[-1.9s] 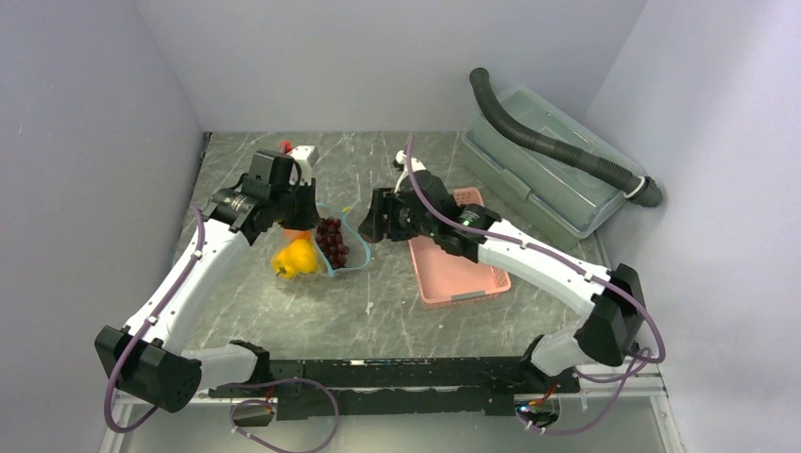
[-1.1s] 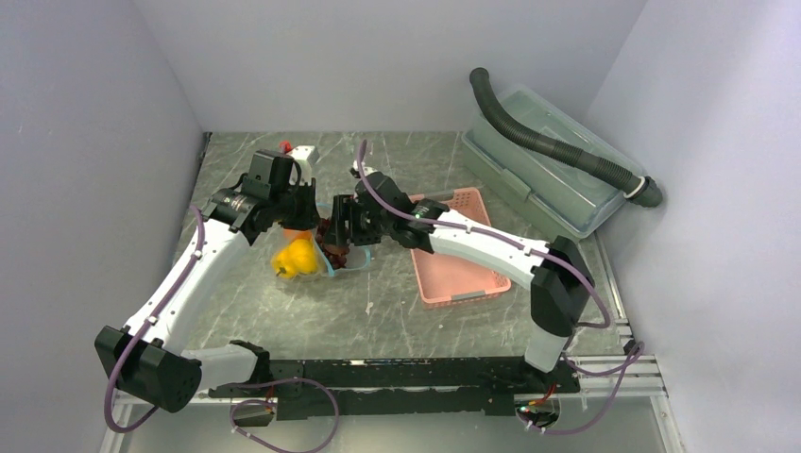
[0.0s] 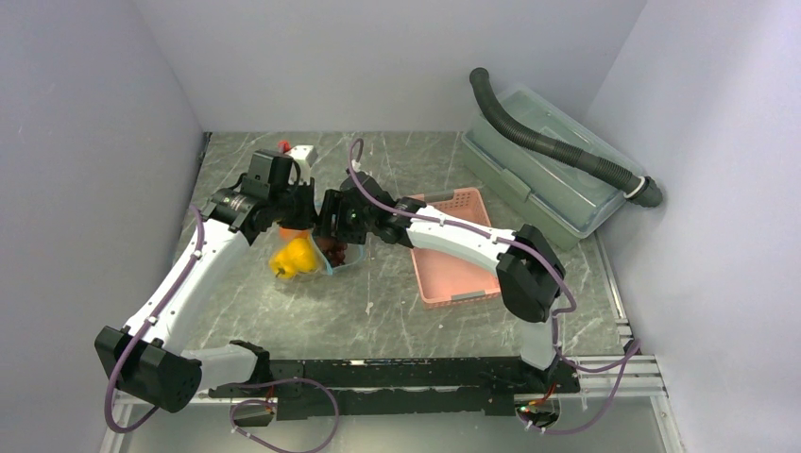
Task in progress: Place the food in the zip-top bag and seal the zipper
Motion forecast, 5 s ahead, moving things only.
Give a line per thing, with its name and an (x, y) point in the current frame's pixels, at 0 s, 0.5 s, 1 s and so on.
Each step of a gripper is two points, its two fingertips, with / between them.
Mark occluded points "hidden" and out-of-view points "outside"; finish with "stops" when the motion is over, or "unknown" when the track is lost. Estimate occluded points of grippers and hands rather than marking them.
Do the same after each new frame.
clear zip-top bag with blue zipper: (318, 245) (319, 246) (319, 247) (319, 247) (319, 247) (320, 246) (321, 244) (337, 241) (356, 242) (357, 251) (360, 233)
dark red plum: (324, 241) (330, 249) (335, 256) (335, 258) (335, 258) (336, 258) (339, 257) (350, 258) (364, 265) (367, 276) (367, 259)
bunch of dark grapes: (330, 241) (330, 241) (330, 239) (329, 238) (329, 238) (330, 237) (331, 234) (343, 231) (360, 234) (362, 245) (372, 224)
yellow bell pepper: (287, 262) (287, 261) (287, 260) (287, 260) (287, 260) (288, 261) (292, 264) (322, 269) (355, 274) (343, 275) (360, 264)
yellow lemon: (302, 254) (302, 254) (302, 254) (302, 254) (302, 254) (303, 254) (305, 254) (324, 252) (343, 250) (339, 254) (349, 238)
orange fruit: (293, 229) (294, 229) (294, 229) (294, 229) (294, 229) (294, 229) (295, 230) (317, 233) (348, 235) (350, 238) (357, 221)
robot's left gripper: (319, 220)/(319, 220) (318, 220)/(318, 220) (320, 221)/(320, 221) (320, 221)/(320, 221) (320, 221)/(320, 221) (320, 221)/(320, 221) (319, 221)/(319, 221) (320, 225)/(320, 225) (326, 221)/(326, 221) (332, 241)/(332, 241) (326, 210)/(326, 210)
robot's right gripper: (312, 235)/(334, 239) (311, 233)/(340, 239) (322, 232)/(351, 236) (346, 243)/(373, 245) (359, 251)/(379, 253) (361, 256)/(369, 257) (363, 250)/(363, 250) (368, 233)/(368, 233) (380, 214)/(380, 214) (388, 248)/(388, 248) (388, 219)/(388, 219)

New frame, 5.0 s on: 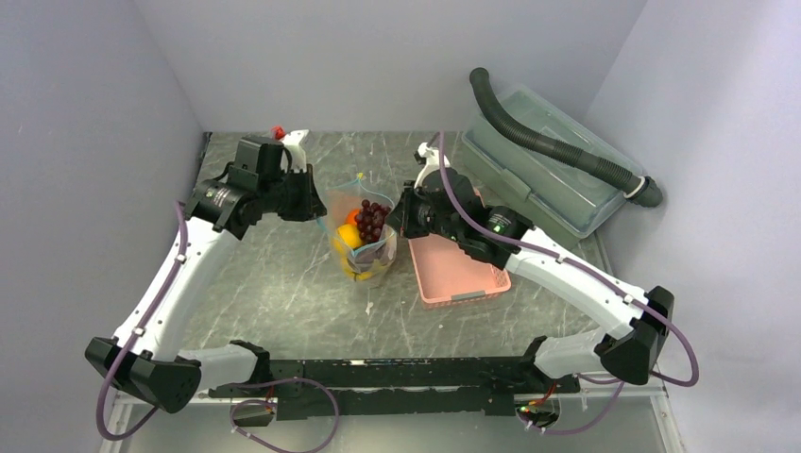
clear zip-top bag with blue zipper: (360, 233) (349, 243) (345, 247) (344, 251) (346, 257) (349, 258) (352, 260) (355, 261) (357, 265) (359, 271) (359, 274)
dark red plum: (367, 259) (348, 266) (342, 268) (338, 273) (333, 280) (334, 281) (336, 284) (339, 286) (340, 289) (343, 294) (343, 296)
bunch of dark grapes: (372, 224) (355, 238) (355, 245) (355, 250) (354, 262) (354, 264) (360, 263) (367, 265) (370, 268) (374, 272) (374, 276)
yellow bell pepper: (360, 264) (326, 273) (324, 269) (329, 268) (334, 273) (345, 277) (349, 279) (346, 278) (344, 278) stops
yellow lemon: (349, 238) (325, 248) (329, 248) (331, 250) (336, 255) (338, 256) (340, 258) (341, 260) (345, 264) (349, 269) (350, 271)
orange fruit: (357, 220) (337, 230) (342, 231) (347, 236) (356, 243) (357, 243) (359, 244) (360, 245) (362, 246) (364, 249) (365, 252)
robot's left gripper: (326, 211)/(326, 211) (327, 216)/(327, 216) (330, 224)/(330, 224) (331, 230)/(331, 230) (334, 232)/(334, 232) (338, 235)/(338, 235) (345, 240)/(345, 240) (351, 242)/(351, 242) (356, 247)/(356, 247) (358, 255)/(358, 255) (358, 260)/(358, 260)
robot's right gripper: (388, 219)/(388, 219) (383, 244)/(384, 244) (370, 253)/(370, 253) (367, 255)/(367, 255) (357, 264)/(359, 264) (361, 255)/(378, 252) (385, 239)/(402, 229) (412, 233)/(421, 222) (411, 243)/(416, 223) (410, 249)/(409, 228) (403, 246)/(400, 225)

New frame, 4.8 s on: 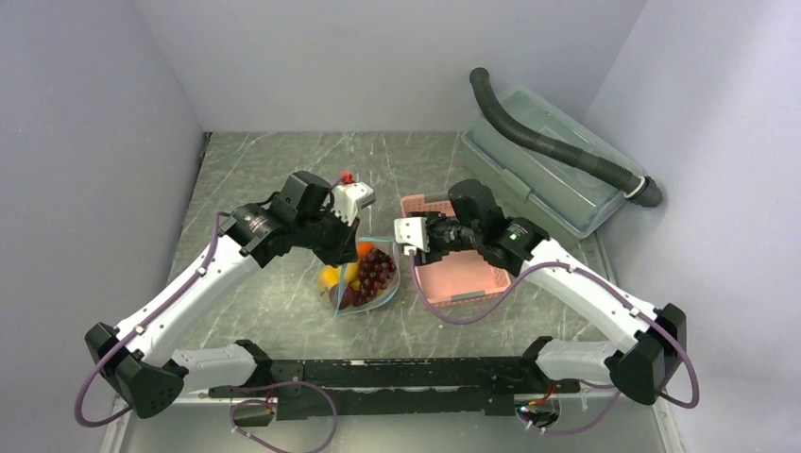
clear zip-top bag with blue zipper: (359, 274) (359, 275) (359, 275) (359, 275) (358, 274) (359, 287) (355, 295) (354, 299) (355, 301) (353, 303) (354, 295)
dark red plum: (343, 295) (343, 296) (343, 296) (342, 297) (335, 295) (338, 307) (333, 313) (329, 314) stops
bunch of dark grapes: (374, 275) (375, 276) (375, 276) (375, 277) (370, 275) (369, 285) (366, 295) (368, 299) (371, 299) (368, 301) (371, 295)
yellow bell pepper: (339, 280) (339, 280) (339, 280) (339, 280) (356, 284) (376, 298) (380, 309) (382, 316) stops
yellow lemon: (349, 270) (350, 271) (351, 273) (351, 272) (350, 268) (352, 275) (351, 281) (353, 285) (353, 288) (350, 290) (353, 283)
orange fruit: (365, 252) (365, 253) (365, 254) (365, 254) (370, 253) (374, 261) (381, 272) (389, 278) (393, 281) (392, 282) (395, 275)
robot's left gripper: (358, 258)/(358, 258) (358, 261)/(358, 261) (358, 261)/(358, 261) (358, 261)/(358, 261) (344, 251)/(351, 257) (341, 243)/(350, 251) (343, 239)/(353, 253) (352, 238)/(364, 259) (359, 242)/(370, 269) (367, 246)/(375, 273) (367, 253)/(374, 274)
robot's right gripper: (406, 250)/(404, 228) (398, 246)/(395, 226) (396, 248)/(393, 233) (395, 244)/(394, 241) (396, 246)/(395, 245) (384, 245)/(384, 244) (379, 259)/(379, 258) (376, 264)/(376, 263) (374, 268)/(374, 267) (371, 265)/(371, 265) (369, 254)/(369, 253)

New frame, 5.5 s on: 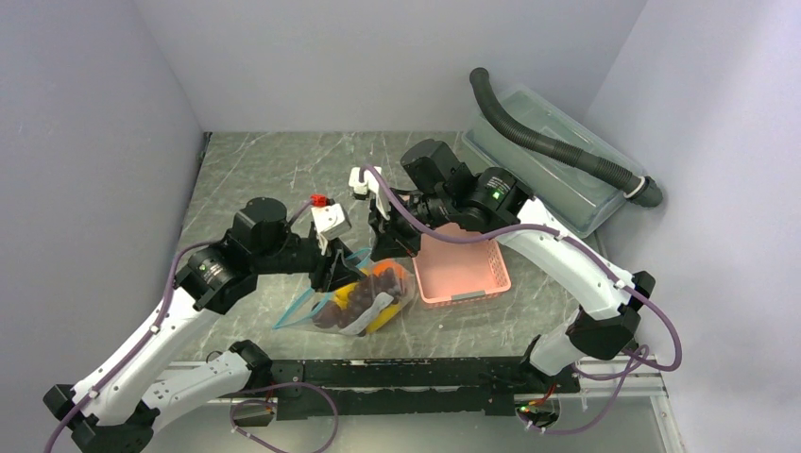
clear zip-top bag with blue zipper: (353, 297) (352, 301) (352, 306) (352, 312) (354, 314) (358, 314) (361, 314) (360, 313) (357, 310) stops
bunch of dark grapes: (369, 294) (369, 298) (368, 302) (371, 309) (375, 310) (378, 310) (382, 310) (381, 309) (377, 306) stops
yellow bell pepper: (380, 317) (380, 321) (379, 326) (378, 333) (382, 335) (386, 335) (391, 334) (390, 333) (386, 328) stops
yellow lemon: (348, 292) (346, 295) (345, 298) (345, 304) (350, 303) (356, 301) (363, 298) (361, 299) (357, 296) stops
orange fruit: (389, 273) (387, 277) (385, 282) (384, 291) (390, 293) (397, 294) (405, 295) stops
robot's left gripper: (361, 263)/(366, 276) (360, 271)/(360, 271) (359, 279)/(359, 279) (359, 287)/(359, 287) (359, 291)/(359, 291) (359, 291)/(359, 291) (360, 289)/(360, 293) (362, 276)/(363, 291) (364, 260)/(367, 279) (363, 253)/(367, 272) (364, 255)/(366, 267)
robot's right gripper: (373, 254)/(373, 253) (373, 252)/(373, 251) (380, 263)/(382, 245) (386, 279)/(386, 250) (379, 285)/(377, 266) (377, 283)/(376, 278) (376, 282)/(376, 282) (373, 282)/(373, 282) (368, 281)/(368, 281) stops

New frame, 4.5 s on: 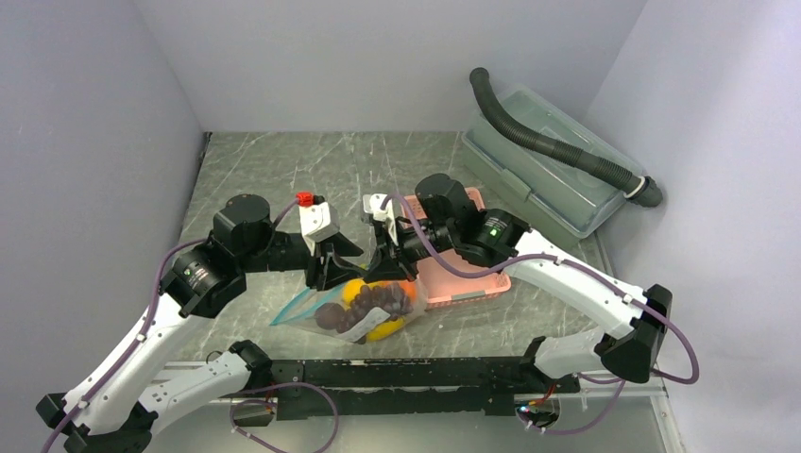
clear zip-top bag with blue zipper: (355, 305) (355, 305) (355, 308) (355, 302) (363, 297) (374, 289) (386, 280) (396, 273) (407, 266) (423, 255) (435, 245)
dark red plum: (329, 315) (329, 317) (329, 322) (330, 316) (341, 311) (349, 299) (357, 287) (362, 278) (367, 273) (383, 267) (398, 260)
bunch of dark grapes: (378, 303) (378, 303) (379, 306) (380, 300) (388, 295) (397, 287) (406, 278) (413, 273) (420, 268) (435, 256) (447, 245)
yellow bell pepper: (384, 325) (384, 325) (384, 331) (386, 324) (397, 318) (403, 312) (408, 305) (411, 302) (418, 298) (439, 287) (456, 275)
yellow lemon: (357, 293) (357, 293) (358, 295) (359, 291) (369, 284) (380, 274) (390, 265) (397, 259) (404, 254) (418, 243) (428, 233)
orange fruit: (403, 289) (403, 290) (401, 294) (405, 288) (413, 283) (424, 280) (435, 277) (443, 274) (449, 269) (463, 254) (473, 240)
robot's left gripper: (363, 253)/(367, 272) (364, 255)/(366, 267) (366, 262)/(366, 262) (366, 261)/(366, 261) (366, 258)/(366, 258) (367, 257)/(367, 257) (366, 261)/(366, 261) (363, 264)/(363, 264) (359, 262)/(359, 262) (357, 258)/(357, 258) (352, 260)/(352, 260)
robot's right gripper: (364, 279)/(364, 279) (364, 280)/(364, 280) (364, 280)/(364, 280) (366, 275)/(366, 275) (371, 267)/(371, 267) (376, 260)/(376, 260) (388, 249)/(388, 249) (401, 235)/(401, 235) (419, 224)/(419, 224) (443, 207)/(443, 207) (460, 197)/(460, 197)

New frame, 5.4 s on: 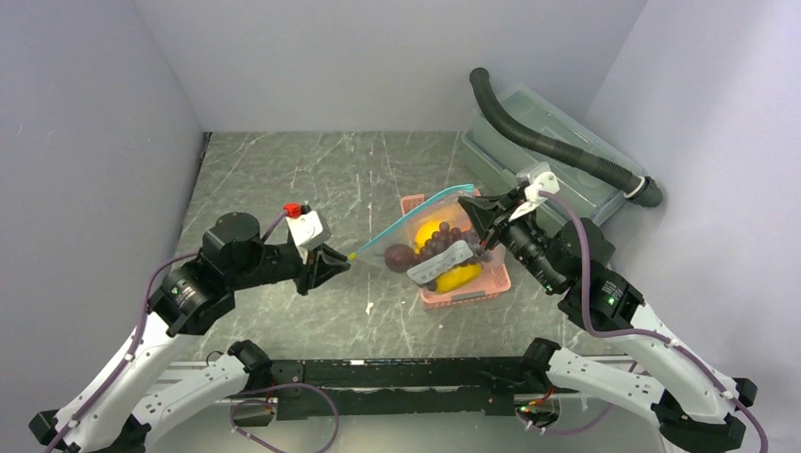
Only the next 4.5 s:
clear zip-top bag with blue zipper: (434, 244) (453, 227) (435, 232) (417, 248) (403, 260) (393, 260) (384, 263) (382, 259) (367, 250) (348, 238)
dark red plum: (399, 258) (423, 207) (405, 219) (386, 240) (370, 258) (361, 258) (352, 262) (348, 260) (339, 250) (326, 241)
bunch of dark grapes: (448, 243) (461, 230) (447, 237) (429, 250) (414, 260) (407, 259) (400, 262) (396, 257) (374, 248) (351, 232)
yellow bell pepper: (456, 275) (447, 252) (439, 258) (425, 274) (411, 286) (404, 286) (396, 292) (396, 286) (369, 276) (354, 255)
yellow lemon: (431, 233) (457, 208) (440, 214) (420, 229) (402, 242) (394, 243) (385, 244) (390, 240) (371, 234) (348, 224)
orange fruit: (477, 240) (492, 250) (479, 250) (460, 258) (443, 263) (436, 261) (429, 263) (427, 259) (399, 245) (369, 225)
robot's left gripper: (348, 260)/(350, 265) (335, 244)/(354, 279) (333, 220)/(357, 255) (341, 208)/(363, 246) (356, 210)/(372, 252) (361, 216)/(375, 257) (364, 222)/(375, 257) (370, 241)/(370, 241) (360, 231)/(360, 231) (342, 212)/(342, 212)
robot's right gripper: (463, 195)/(463, 195) (470, 188)/(470, 187) (449, 196)/(449, 196) (422, 213)/(422, 213) (403, 225)/(403, 225) (394, 226)/(394, 226) (390, 222)/(390, 222) (388, 221)/(388, 221) (401, 218)/(413, 197) (411, 219)/(431, 198)

